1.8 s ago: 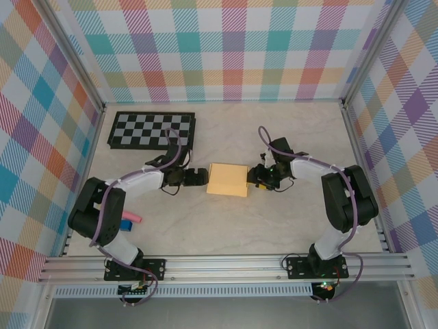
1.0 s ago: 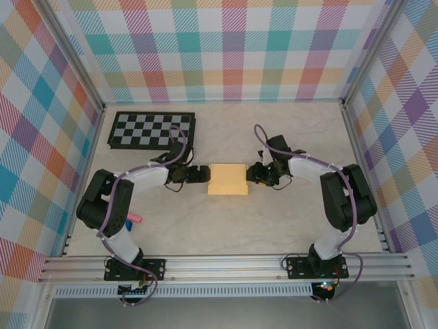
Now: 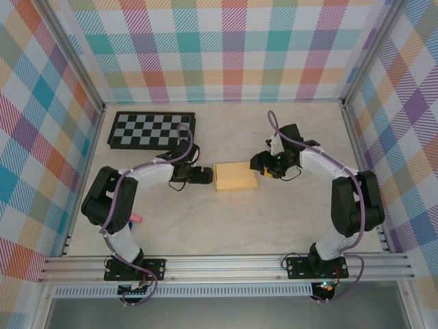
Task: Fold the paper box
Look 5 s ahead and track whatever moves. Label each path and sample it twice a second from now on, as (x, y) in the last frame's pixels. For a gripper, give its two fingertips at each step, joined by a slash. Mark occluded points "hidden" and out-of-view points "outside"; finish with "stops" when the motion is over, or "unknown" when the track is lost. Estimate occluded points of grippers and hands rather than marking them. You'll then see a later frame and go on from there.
orange paper box: (235, 176) (234, 177) (233, 178) (232, 179) (231, 178) (231, 178) (230, 178) (229, 177) (229, 175) (228, 172) (227, 169)
robot's left gripper: (188, 177)/(209, 178) (192, 166)/(212, 167) (198, 176)/(217, 177) (202, 176)/(219, 177) (196, 164)/(215, 165) (200, 184)/(214, 182) (205, 191)/(217, 190) (211, 186)/(221, 185) (208, 185)/(219, 184) (205, 184)/(215, 185) (199, 176)/(212, 177)
robot's right gripper: (250, 169)/(261, 173) (250, 174)/(261, 178) (249, 181)/(257, 184) (245, 180)/(252, 183) (251, 172)/(261, 174) (248, 185)/(257, 189) (244, 188)/(252, 191) (242, 186)/(249, 189) (242, 184)/(248, 186) (242, 185)/(246, 186) (242, 180)/(250, 183)

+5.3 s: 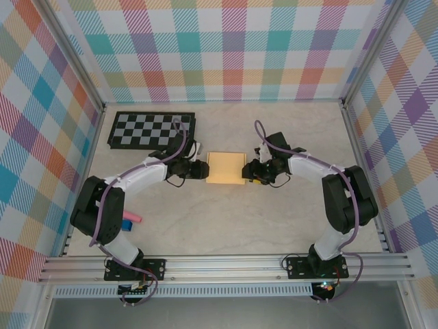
orange paper box: (226, 168) (226, 168) (226, 168) (226, 168) (224, 168) (226, 168) (227, 166) (228, 162) (229, 161) (229, 158) (229, 158)
robot's left gripper: (198, 172)/(206, 172) (205, 175)/(210, 175) (205, 175)/(210, 175) (204, 176)/(211, 176) (202, 176)/(209, 176) (204, 176)/(211, 176) (206, 176)/(213, 175) (208, 172)/(214, 172) (207, 171)/(213, 170) (204, 168)/(213, 168) (199, 143)/(210, 142)
robot's right gripper: (242, 178)/(249, 180) (242, 178)/(248, 180) (240, 176)/(245, 179) (238, 175)/(244, 178) (238, 174)/(245, 178) (237, 175)/(245, 180) (237, 175)/(244, 179) (238, 175)/(243, 177) (241, 175)/(247, 177) (247, 156)/(257, 155) (257, 152)/(264, 143)

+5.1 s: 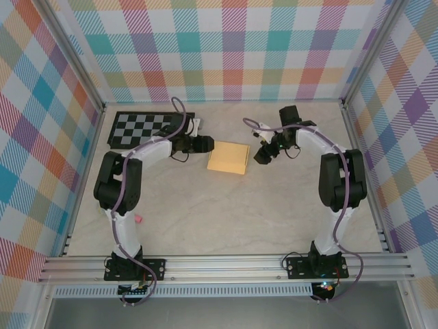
orange paper box: (229, 158) (229, 158) (227, 163) (225, 167) (222, 169) (220, 174) (219, 187) (218, 195) (216, 198) stops
robot's left gripper: (202, 146)/(213, 146) (205, 155)/(215, 154) (207, 159)/(216, 158) (204, 163)/(213, 163) (205, 164)/(213, 164) (202, 173)/(210, 171) (201, 188)/(209, 185) (200, 190)/(208, 187) (199, 191)/(206, 188) stops
robot's right gripper: (254, 157)/(261, 144) (252, 160)/(254, 143) (247, 166)/(247, 149) (252, 167)/(252, 147) (244, 173)/(242, 156) (242, 180)/(242, 164) (241, 195)/(241, 177) (243, 206)/(242, 185) (241, 206)/(237, 185) (234, 203)/(230, 188) (236, 207)/(232, 193)

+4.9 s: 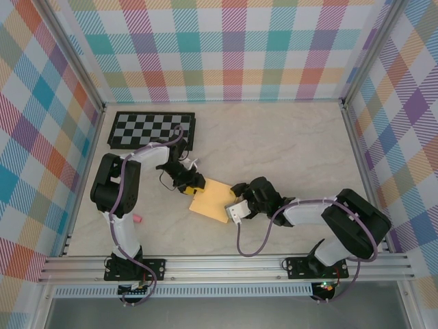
orange paper box: (213, 200) (214, 199) (214, 195) (214, 198) (210, 208) (210, 207) (212, 202) (213, 195) (213, 187) (212, 182) (214, 180)
robot's left gripper: (198, 194)/(204, 192) (199, 188)/(206, 185) (198, 185)/(206, 180) (200, 179)/(208, 174) (194, 182)/(202, 177) (190, 197)/(199, 193) (195, 198)/(204, 195) (197, 184)/(205, 180) (197, 178)/(205, 173) (199, 171)/(207, 165) (197, 166)/(205, 159)
robot's right gripper: (236, 206)/(231, 192) (234, 211)/(232, 195) (235, 208)/(235, 191) (239, 202)/(240, 184) (239, 208)/(237, 189) (233, 223)/(225, 204) (230, 218)/(225, 199) (232, 210)/(230, 191) (231, 202)/(230, 185) (230, 195)/(230, 179) (231, 196)/(231, 179)

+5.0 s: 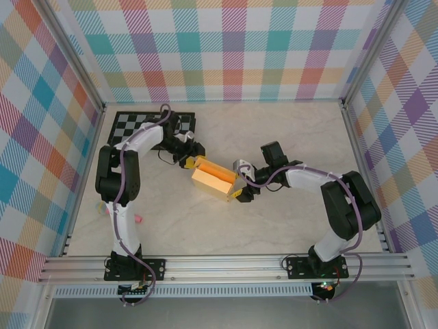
orange paper box: (214, 180) (216, 176) (220, 175) (222, 174) (222, 174) (222, 174) (222, 171) (220, 170) (219, 170) (222, 160) (219, 157)
robot's left gripper: (197, 165)/(205, 159) (189, 152)/(198, 147) (186, 152)/(195, 159) (190, 158)/(199, 168) (192, 161)/(204, 167) (197, 162)/(209, 168) (198, 161)/(210, 166) (202, 162)/(213, 167) (197, 151)/(211, 157) (170, 149)/(189, 150) (176, 162)/(194, 159)
robot's right gripper: (231, 196)/(231, 179) (232, 193)/(233, 170) (233, 182)/(239, 160) (255, 137)/(268, 140) (248, 156)/(258, 164) (245, 166)/(254, 173) (246, 167)/(247, 168) (243, 168)/(243, 168) (243, 163)/(243, 163) (245, 143)/(245, 143) (243, 148)/(243, 148)

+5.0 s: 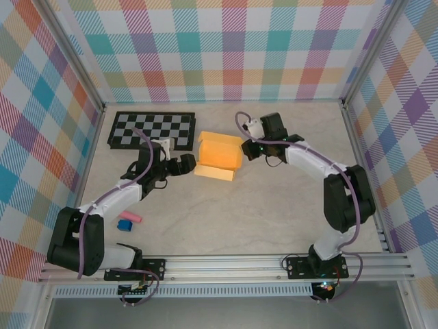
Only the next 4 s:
orange paper box: (219, 157) (225, 169) (225, 171) (224, 171) (222, 173) (220, 176) stops
robot's left gripper: (176, 162)/(194, 160) (177, 161)/(194, 159) (177, 156)/(192, 149) (193, 174)/(205, 161) (198, 171)/(206, 160) (200, 167)/(206, 159) (197, 171)/(203, 166) (193, 176)/(200, 172) (192, 176)/(201, 172)
robot's right gripper: (242, 148)/(243, 147) (235, 143)/(242, 137) (260, 114)/(274, 116) (234, 140)/(245, 153) (229, 144)/(239, 158) (228, 151)/(237, 163) (233, 161)/(239, 167) (236, 167)/(241, 170) (235, 174)/(241, 176)

